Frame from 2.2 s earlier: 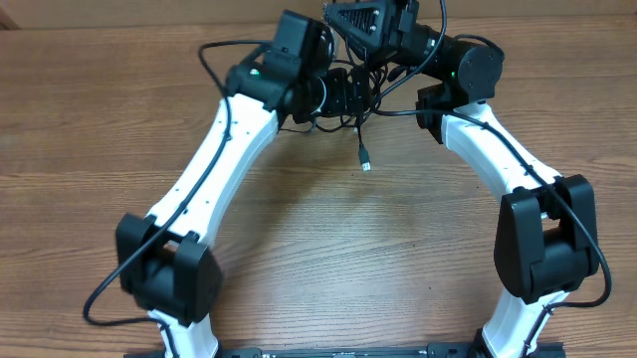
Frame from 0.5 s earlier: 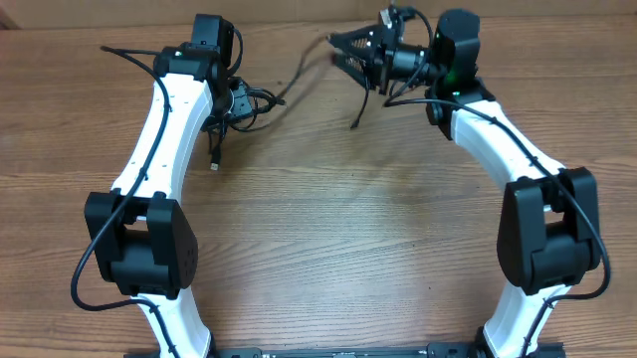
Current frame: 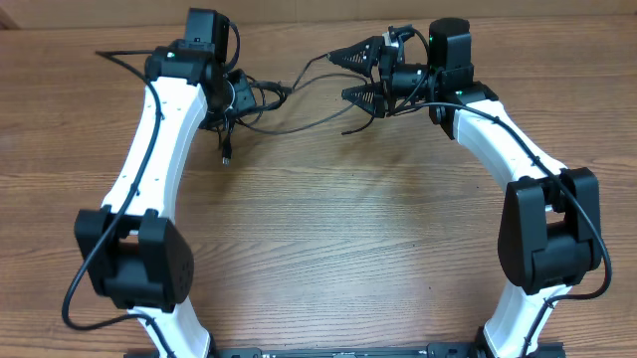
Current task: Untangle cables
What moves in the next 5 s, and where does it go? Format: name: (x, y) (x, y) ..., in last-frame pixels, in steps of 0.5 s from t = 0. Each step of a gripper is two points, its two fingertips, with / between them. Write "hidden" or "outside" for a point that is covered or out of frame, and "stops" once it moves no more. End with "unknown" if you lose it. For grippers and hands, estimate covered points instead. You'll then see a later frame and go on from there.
tangled black cable bundle: (271, 104) (241, 82) (252, 86) (262, 90) (276, 145) (283, 176) (283, 174) (281, 174) (279, 175) stops
robot's left gripper: (235, 109)/(237, 108) (202, 97)/(203, 95) (206, 100)/(208, 98) (242, 103)/(243, 101) (222, 119)/(256, 89) (213, 123)/(254, 89) (210, 127)/(254, 95) stops
robot's right gripper: (333, 63)/(343, 93) (343, 78)/(360, 111) (315, 81)/(329, 114) (299, 95)/(306, 110) (303, 103)/(303, 103) (320, 90)/(320, 90) (320, 83)/(334, 116) (342, 138)/(371, 169) (324, 167)/(362, 179) (306, 164)/(347, 161) (308, 178)/(348, 175)

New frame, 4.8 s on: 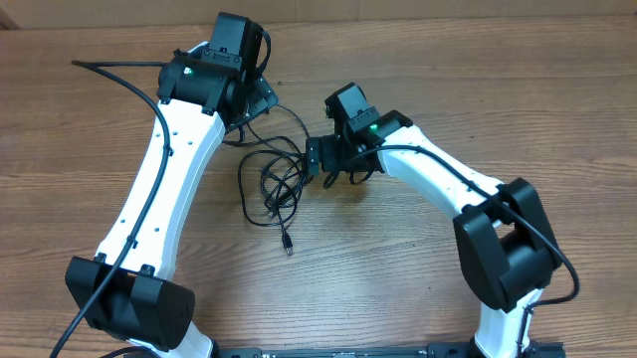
tangled black cable bundle: (278, 176) (272, 177) (261, 183) (259, 185) (301, 167) (354, 143) (375, 119) (375, 99) stops
robot's left gripper: (208, 128)/(254, 99) (208, 128)/(254, 99) (208, 128)/(254, 99) (208, 128)/(254, 99) (208, 128)/(254, 99) (208, 128)/(254, 99) (208, 128)/(254, 99) (239, 126)/(283, 98) (286, 120)/(331, 97) (332, 87)/(376, 100) (349, 87)/(384, 102)
robot's right gripper: (309, 165)/(350, 163) (299, 180)/(339, 177) (273, 185)/(309, 177) (291, 185)/(303, 183) (314, 192)/(315, 192) (352, 120)/(352, 120) (390, 86)/(390, 86) (380, 38)/(380, 38) (388, 29)/(388, 29) (385, 31)/(385, 31) (382, 33)/(382, 33)

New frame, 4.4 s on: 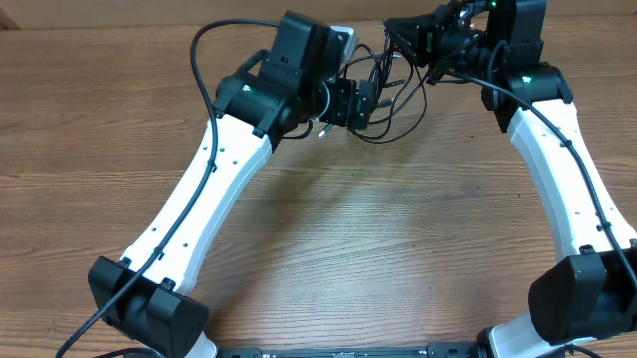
tangled black cable bundle: (382, 94) (380, 98) (377, 102) (363, 108) (320, 108) (318, 109) (323, 114) (321, 116) (322, 117) (315, 119) (305, 121)
robot's left gripper: (329, 91)/(375, 102) (347, 87)/(381, 100) (369, 92)/(369, 92) (349, 108)/(349, 108) (300, 94)/(300, 94) (312, 93)/(312, 93) (310, 85)/(311, 85) (308, 88)/(308, 88) (313, 89)/(313, 89) (322, 93)/(322, 93) (293, 95)/(293, 95)
robot's right gripper: (387, 30)/(387, 30) (382, 33)/(382, 33) (375, 37)/(375, 37) (380, 57)/(380, 57) (404, 72)/(412, 86) (373, 64)/(379, 77) (343, 74)/(348, 84) (331, 74)/(338, 84) (336, 70)/(343, 77) (342, 71)/(342, 71) (342, 73)/(342, 73)

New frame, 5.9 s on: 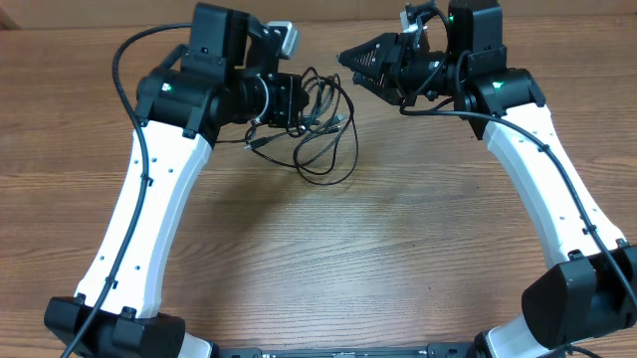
tangled black cable bundle: (313, 125) (331, 137) (331, 137) (331, 137) (329, 138) (326, 141) (328, 138) (333, 134) (336, 125) (341, 122) (348, 121)
robot's left gripper: (307, 99)/(307, 99) (326, 101)/(326, 101) (327, 99)/(327, 99) (327, 98)/(327, 98) (328, 94)/(328, 95) (328, 94)/(329, 95) (299, 106)/(306, 108) (276, 104)/(302, 108) (279, 105)/(302, 109) (283, 107)/(311, 111) (292, 108)/(310, 110)
robot's right gripper: (343, 63)/(354, 76) (345, 73)/(356, 85) (349, 81)/(359, 91) (356, 92)/(369, 103) (342, 104)/(357, 114) (336, 113)/(336, 113) (330, 95)/(330, 95) (331, 77)/(331, 77) (326, 53)/(326, 54) (326, 40)/(326, 40) (326, 34)/(326, 34)

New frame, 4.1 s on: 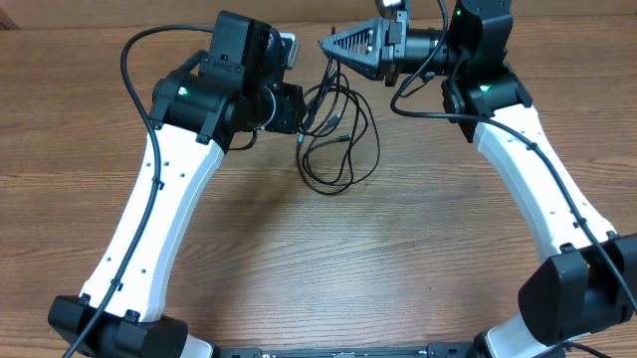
tangled black cable bundle: (336, 122) (343, 122) (350, 121) (355, 120) (352, 119) (328, 121) (315, 127) (305, 134) (304, 137) (307, 140) (309, 143)
robot's left gripper: (283, 106)/(302, 109) (283, 107)/(311, 111) (306, 111)/(313, 112) (323, 118)/(324, 118) (315, 115)/(315, 115) (262, 108)/(262, 108) (219, 112)/(219, 112) (237, 112)/(237, 112) (278, 109)/(278, 109) (284, 117)/(284, 117) (313, 123)/(314, 123)
robot's right gripper: (326, 49)/(326, 49) (326, 38)/(326, 39) (327, 29)/(327, 29) (328, 26)/(328, 26) (331, 12)/(330, 13) (331, 10)/(331, 11) (342, 2)/(341, 5) (340, 64)/(347, 85) (306, 110)/(328, 117) (295, 122)/(315, 127) (288, 127)/(304, 129)

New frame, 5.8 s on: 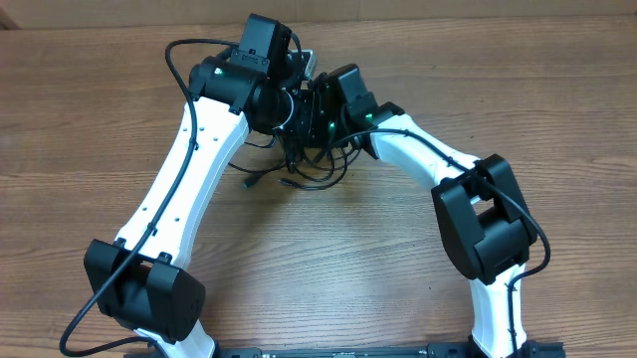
robot's left gripper: (313, 123)/(314, 123) (313, 124)/(313, 124) (307, 131)/(307, 131) (279, 147)/(280, 147) (285, 162)/(285, 162) (286, 159)/(301, 158) (269, 131)/(294, 128) (246, 143)/(276, 136) (251, 157)/(278, 151) (266, 154)/(266, 154) (266, 126)/(266, 126)
robot's right gripper: (289, 136)/(297, 137) (281, 153)/(289, 153) (271, 151)/(298, 151) (297, 127)/(325, 137) (325, 105)/(344, 122) (322, 106)/(342, 124) (322, 107)/(343, 125) (323, 107)/(344, 125) (323, 108)/(345, 127) (323, 109)/(345, 128) (324, 120)/(345, 135)

